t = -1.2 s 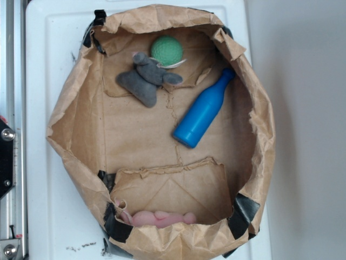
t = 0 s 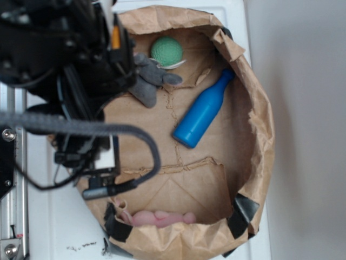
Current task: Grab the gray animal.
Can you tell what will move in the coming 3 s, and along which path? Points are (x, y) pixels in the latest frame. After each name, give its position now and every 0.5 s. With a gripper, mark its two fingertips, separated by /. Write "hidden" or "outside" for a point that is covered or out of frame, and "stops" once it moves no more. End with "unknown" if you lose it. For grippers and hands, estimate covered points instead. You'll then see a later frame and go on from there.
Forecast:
gray plush animal: (145, 80) (145, 80) hidden (145, 81) (143, 84) (139, 87) (134, 90)
black robot gripper: (111, 60)/(105, 103) (123, 59)/(117, 102) (156, 59)/(147, 101) (147, 61)/(138, 99) (144, 55)/(134, 91) (149, 56)/(137, 92) (154, 58)/(140, 93)

